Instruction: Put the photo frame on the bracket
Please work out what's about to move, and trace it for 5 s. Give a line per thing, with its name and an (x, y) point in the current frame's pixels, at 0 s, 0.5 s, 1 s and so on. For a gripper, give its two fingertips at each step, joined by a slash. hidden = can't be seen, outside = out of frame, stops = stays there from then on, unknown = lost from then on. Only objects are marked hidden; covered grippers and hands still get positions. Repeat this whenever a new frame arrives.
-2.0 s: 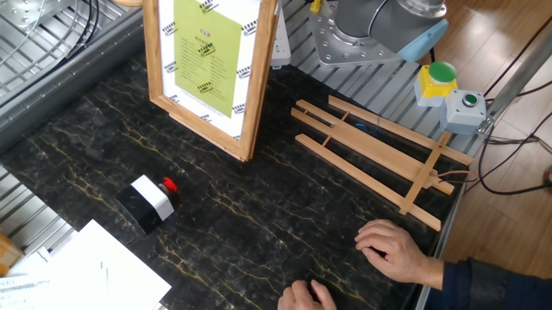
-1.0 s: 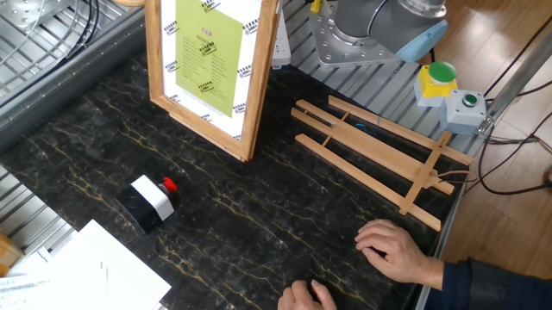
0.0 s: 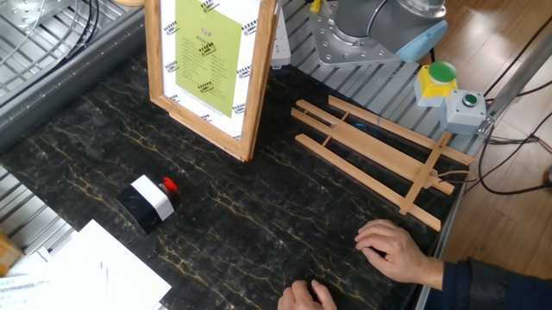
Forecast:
gripper: outside outside outside/(195, 1) outside outside outside outside outside outside outside outside

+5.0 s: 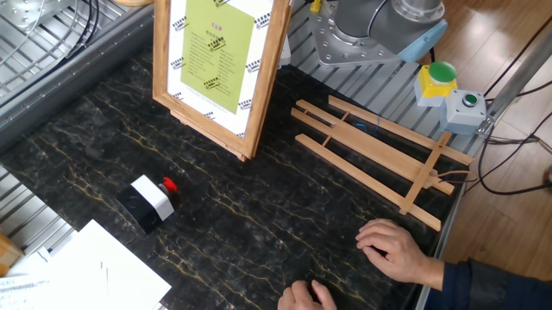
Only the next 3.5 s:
gripper: outside outside outside outside outside outside (174, 31)/(174, 31) (230, 66)/(229, 66)

